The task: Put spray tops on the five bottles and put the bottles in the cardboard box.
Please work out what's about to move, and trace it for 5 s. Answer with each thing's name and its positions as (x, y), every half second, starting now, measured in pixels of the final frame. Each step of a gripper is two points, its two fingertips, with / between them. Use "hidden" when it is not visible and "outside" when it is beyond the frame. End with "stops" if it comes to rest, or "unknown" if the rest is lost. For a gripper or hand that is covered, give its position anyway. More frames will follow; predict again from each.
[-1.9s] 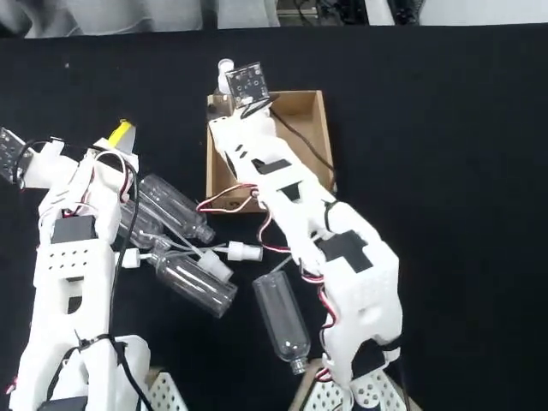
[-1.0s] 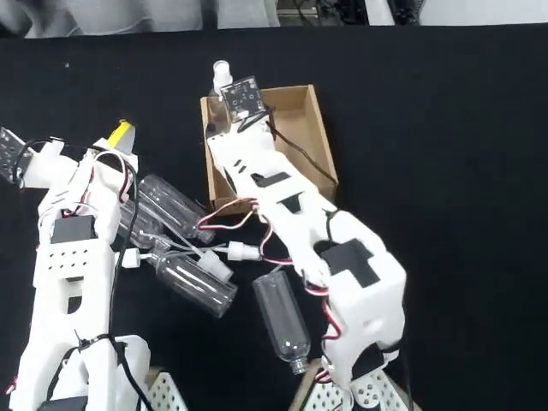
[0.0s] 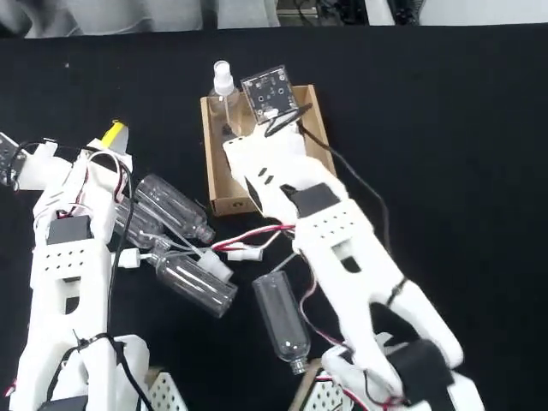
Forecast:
left gripper: (121, 122)/(116, 128) (108, 124)/(103, 129) (98, 125)/(93, 130) (96, 125)/(91, 130) (86, 127)/(82, 132) stops
right gripper: (226, 128)/(264, 125) (208, 166)/(244, 157) (184, 226)/(215, 206) (169, 266)/(195, 239) (166, 285)/(187, 254) (170, 290)/(190, 258) (177, 291)/(196, 259) (190, 285)/(211, 255) (203, 279)/(225, 251) (213, 279)/(237, 253) (222, 279)/(249, 255)

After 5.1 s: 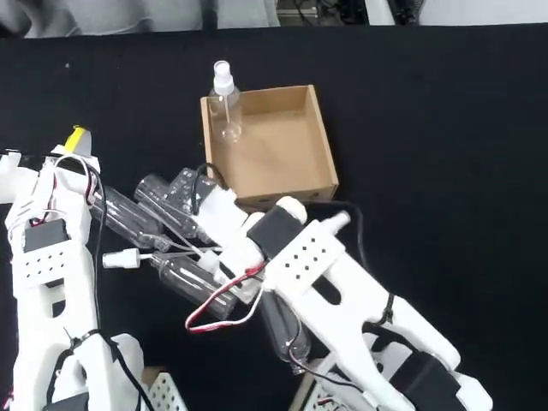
clear plastic bottle: (195, 283) (195, 283) hidden hidden (190, 289) (218, 277) (258, 265) (307, 270) (344, 282) (355, 282) (355, 282)
left gripper: (82, 128)/(78, 133) (77, 128)/(73, 134) (77, 128)/(73, 134) (74, 121)/(70, 127) (70, 121)/(67, 127) stops
right gripper: (224, 279)/(251, 255) (176, 292)/(198, 261) (176, 294)/(196, 263) (176, 295)/(194, 267) (177, 296)/(195, 272) (204, 284)/(224, 262) (242, 271)/(266, 252) (290, 273)/(317, 257) (327, 283)/(356, 270) (339, 283)/(368, 271) (339, 283)/(368, 271)

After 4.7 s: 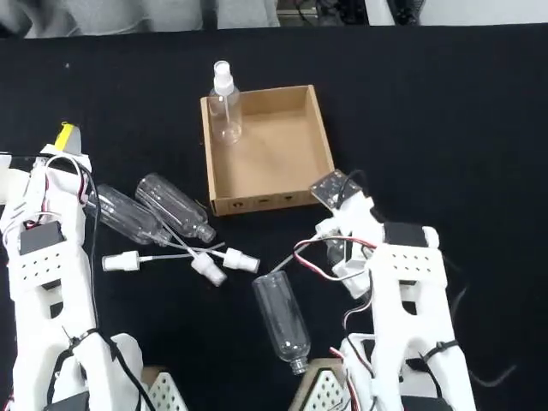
clear plastic bottle: (357, 282) (354, 282) (350, 282) (348, 277) (348, 276) (349, 275) (354, 273) (371, 277) (389, 281) (399, 279) (400, 279)
left gripper: (70, 123)/(67, 129) (70, 123)/(67, 129) (70, 123)/(67, 129) (70, 123)/(67, 129) (70, 123)/(67, 129) (70, 123)/(67, 129) (70, 123)/(67, 129) (70, 123)/(67, 129) (70, 123)/(67, 129) (77, 122)/(72, 128) (137, 150)/(131, 153)
right gripper: (341, 283)/(370, 271) (338, 283)/(367, 271) (334, 283)/(363, 271) (332, 279)/(360, 266) (332, 277)/(360, 265) (333, 276)/(360, 264) (337, 274)/(366, 262) (354, 276)/(384, 265) (372, 279)/(402, 269) (382, 276)/(414, 269) (383, 276)/(414, 269)

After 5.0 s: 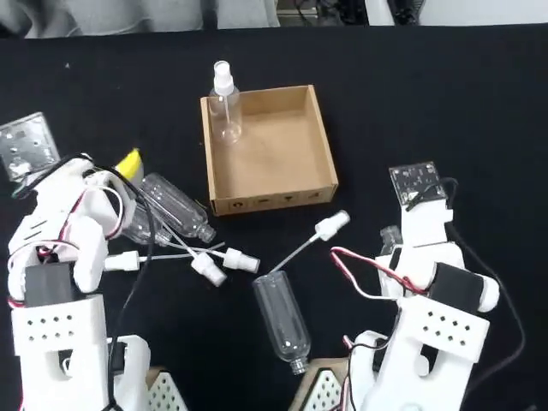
clear plastic bottle: (128, 216) hidden hidden hidden hidden (127, 216) (120, 228) (97, 274) (74, 320) (74, 336) (74, 337)
white spray top: (195, 255) (195, 255) (195, 255) (195, 255) hidden hidden hidden hidden (193, 271) (188, 276) (187, 276)
left gripper: (137, 150)/(131, 153) (161, 199)/(153, 198) (180, 241)/(167, 231) (192, 266)/(175, 242) (204, 282)/(191, 246) (214, 293)/(204, 249) (218, 285)/(204, 252) (220, 282)/(199, 255) (223, 279)/(193, 258) (218, 291)/(188, 263) (205, 303)/(188, 267)

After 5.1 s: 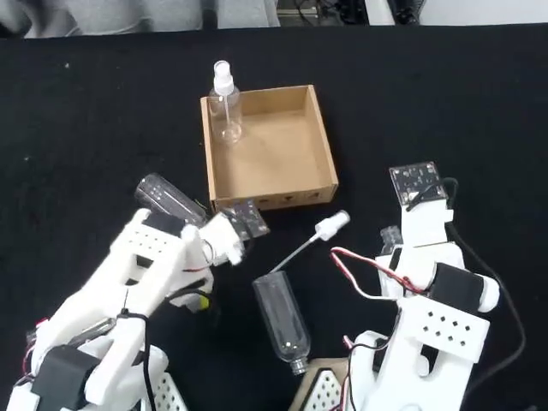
clear plastic bottle: (400, 279) (400, 279) (400, 279) (399, 280) (399, 280) (399, 280) (399, 280) (400, 279) (395, 269) (389, 258) (377, 250)
white spray top: (187, 276) (187, 276) (183, 276) (188, 259) (191, 247) (197, 229) (204, 227) (219, 229) (222, 216) (224, 202) (224, 192)
left gripper: (203, 306)/(188, 268) (205, 302)/(192, 273) (204, 296)/(194, 283) (210, 269)/(199, 257) (213, 253)/(201, 241) (222, 229)/(208, 218) (239, 209)/(223, 200) (255, 193)/(238, 187) (249, 187)/(228, 183) (243, 181)/(218, 178) (234, 171)/(209, 171)
right gripper: (383, 276)/(414, 269) (383, 276)/(414, 269) (383, 276)/(414, 269) (382, 277)/(414, 270) (382, 277)/(414, 270) (382, 277)/(414, 270) (382, 277)/(414, 270) (383, 276)/(414, 269) (378, 261)/(410, 256) (373, 246)/(406, 242) (360, 237)/(394, 234)

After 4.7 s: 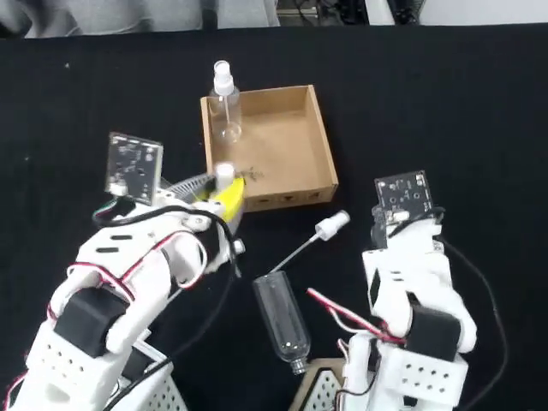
clear plastic bottle: (387, 254) (371, 247) (355, 240) (339, 234) (328, 237) (317, 240) (311, 241) (308, 243) (304, 245) stops
white spray top: (225, 197) (223, 189) (222, 180) (218, 174) (207, 172) (195, 171) (191, 172) (199, 172) (201, 167) (198, 169) (196, 176)
left gripper: (241, 179)/(214, 176) (230, 165)/(206, 168) (219, 151)/(198, 159) (207, 141)/(189, 152) (192, 142)/(176, 154) (177, 142)/(162, 156) (171, 144)/(157, 158) (181, 145)/(164, 159) (184, 143)/(166, 156) (181, 145)/(162, 157) (180, 149)/(161, 162)
right gripper: (371, 240)/(404, 237) (353, 235)/(387, 232) (335, 231)/(370, 227) (318, 229)/(354, 223) (308, 234)/(342, 225) (298, 239)/(331, 227) (292, 241)/(324, 228) (289, 243)/(321, 229) (285, 246)/(317, 230) stops

